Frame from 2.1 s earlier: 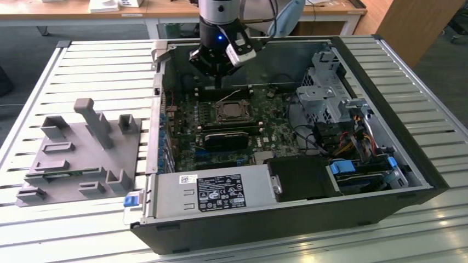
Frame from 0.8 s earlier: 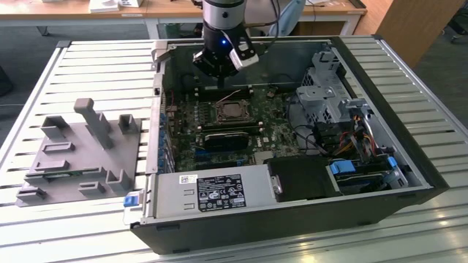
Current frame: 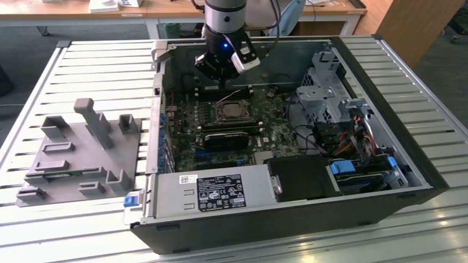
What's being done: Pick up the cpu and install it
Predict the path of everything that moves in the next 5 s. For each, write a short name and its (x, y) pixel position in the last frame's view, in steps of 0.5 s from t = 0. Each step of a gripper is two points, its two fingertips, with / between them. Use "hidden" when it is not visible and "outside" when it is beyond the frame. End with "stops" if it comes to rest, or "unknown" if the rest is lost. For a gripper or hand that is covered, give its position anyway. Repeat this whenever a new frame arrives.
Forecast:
gripper: (222, 95)/(221, 95) (223, 96)/(223, 96) (225, 97)/(225, 97) (226, 98)/(226, 98) (227, 98)/(227, 98) (228, 98)/(228, 98) (230, 98)/(229, 98) (231, 98)/(231, 98) (233, 98)/(233, 98) stops

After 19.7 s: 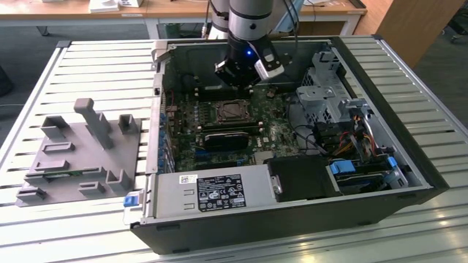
gripper: (239, 101)/(239, 101) (239, 101)/(239, 101) (239, 99)/(239, 99) (239, 99)/(239, 99) (240, 103)/(240, 103) (241, 107)/(241, 107) (241, 108)/(241, 108) (241, 111)/(241, 111) (238, 112)/(238, 112) (237, 115)/(237, 115) (234, 116)/(234, 116)

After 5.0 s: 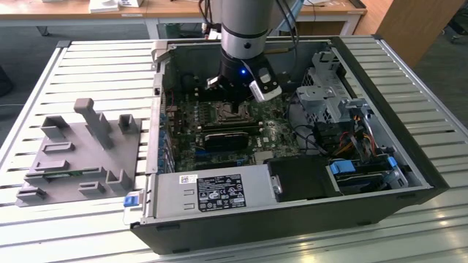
gripper: (234, 116)/(234, 116) (232, 118)/(232, 118) (232, 120)/(232, 120) (231, 121)/(231, 122) (230, 124)/(229, 124) (229, 126)/(229, 126) stops

